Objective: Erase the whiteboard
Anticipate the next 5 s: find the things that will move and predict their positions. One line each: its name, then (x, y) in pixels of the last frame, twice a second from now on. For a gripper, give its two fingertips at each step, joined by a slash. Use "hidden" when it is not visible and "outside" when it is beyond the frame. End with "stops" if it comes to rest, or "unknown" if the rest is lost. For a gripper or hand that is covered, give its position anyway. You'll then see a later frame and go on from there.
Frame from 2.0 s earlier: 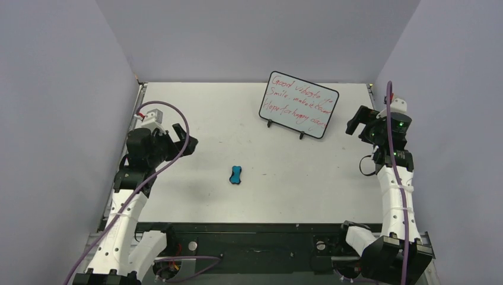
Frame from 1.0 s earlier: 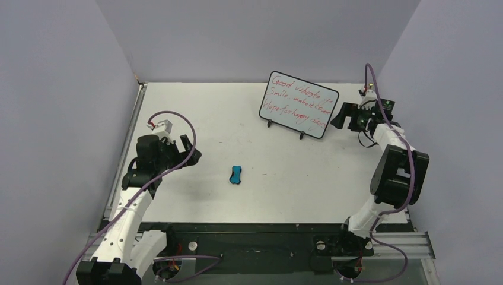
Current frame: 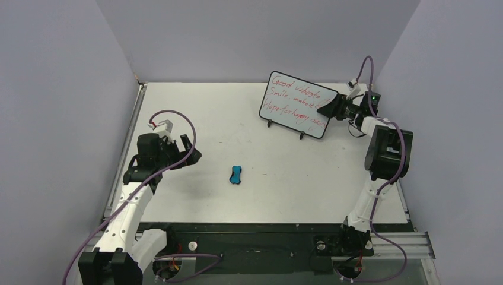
whiteboard with red writing: (299, 105) (299, 105) (299, 105) (298, 105) (298, 105) (297, 105) (297, 105) (297, 106) (297, 105) (298, 104) (307, 97)
robot's right gripper: (318, 111)/(324, 111) (323, 108)/(329, 109) (325, 98)/(327, 99) (325, 108)/(328, 109) (327, 103)/(329, 104) (327, 98)/(328, 99) (326, 104)/(329, 105) (324, 113)/(327, 114) (318, 115)/(321, 115) (318, 115)/(319, 115) (326, 107)/(327, 107)

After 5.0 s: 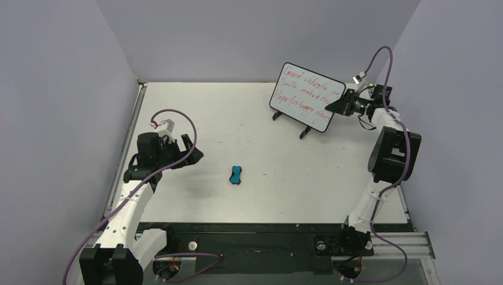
whiteboard with red writing: (307, 98) (308, 93) (281, 139) (293, 142) stops
robot's left gripper: (183, 158)/(202, 154) (187, 155)/(205, 152) (208, 161)/(227, 162) (219, 178)/(238, 179) (216, 174)/(238, 174) (211, 171)/(231, 168) (218, 171)/(239, 170) (228, 174)/(241, 174) stops
robot's right gripper: (325, 108)/(326, 108) (325, 104)/(326, 104) (305, 143)/(306, 143) (315, 148)/(316, 148) stops

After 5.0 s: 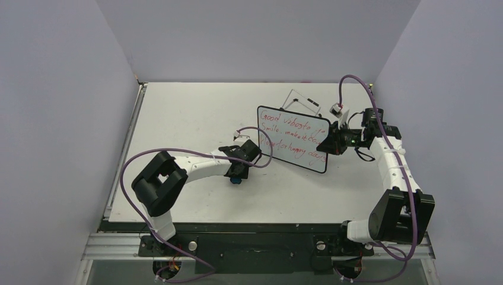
whiteboard with red writing: (294, 139) (294, 139) (294, 140) (284, 148) stops
blue bone-shaped eraser: (237, 175) (236, 174) (235, 175) (230, 147) (246, 130) (246, 127) stops
robot's left gripper: (231, 173)/(240, 174) (232, 173)/(240, 174) (234, 172)/(237, 172) (229, 146)/(232, 146) (246, 128)/(249, 129) (246, 125)/(249, 125) (245, 125)/(249, 125) (245, 126)/(248, 126) (248, 123)/(252, 124) (242, 127)/(246, 127) (246, 127)/(249, 127)
robot's right gripper: (317, 148)/(318, 148) (317, 149)/(318, 148) (317, 150)/(318, 149) (310, 158)/(311, 157) (306, 159)/(306, 158) stops

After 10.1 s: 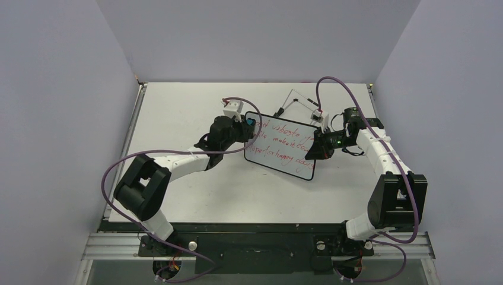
blue bone-shaped eraser: (250, 126) (251, 126) (253, 126) (252, 124) (249, 121) (250, 119) (249, 115) (248, 113) (249, 118) (250, 122) (254, 125)
robot's left gripper: (249, 126)/(252, 127) (247, 130)/(250, 131) (248, 123)/(252, 123) (252, 124)/(255, 125) (247, 125)/(250, 126) (250, 118)/(253, 119) (251, 127)/(255, 128) (247, 113)/(251, 113) (253, 125)/(257, 126) (245, 122)/(249, 122) (251, 126)/(255, 127)

